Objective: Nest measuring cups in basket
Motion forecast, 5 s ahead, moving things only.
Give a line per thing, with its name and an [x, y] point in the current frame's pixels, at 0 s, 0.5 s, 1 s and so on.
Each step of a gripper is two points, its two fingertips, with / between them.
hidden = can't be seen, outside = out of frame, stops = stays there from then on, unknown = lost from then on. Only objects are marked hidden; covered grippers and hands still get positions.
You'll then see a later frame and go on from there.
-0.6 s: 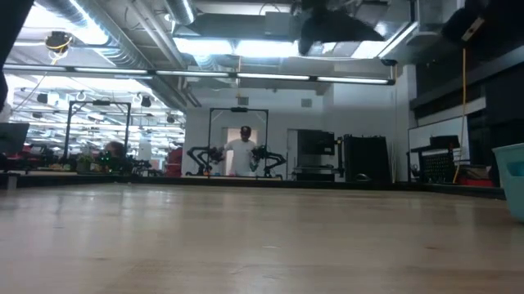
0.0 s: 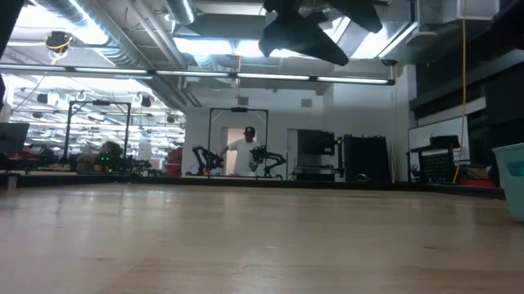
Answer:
robot's left gripper: [349, 60]/[379, 30] [349, 59]/[379, 29] [350, 59]/[380, 28] [350, 56]/[382, 22] [351, 46]/[382, 10] outside outside outside [158, 16]/outside [144, 47]/[136, 31] [145, 71]/[138, 57]

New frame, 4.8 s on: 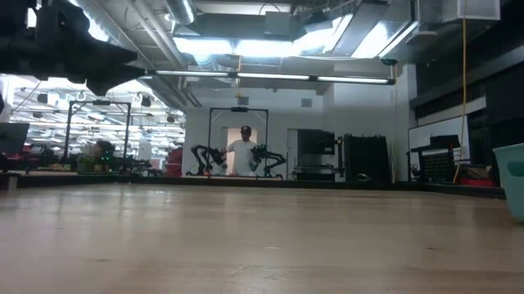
robot's left gripper: [145, 69]/[138, 55] [145, 77]/[138, 65] stops
robot's right gripper: outside outside outside outside [459, 46]/[445, 51] [422, 72]/[416, 73] [404, 86]/[403, 85] [409, 89]/[404, 90] stops

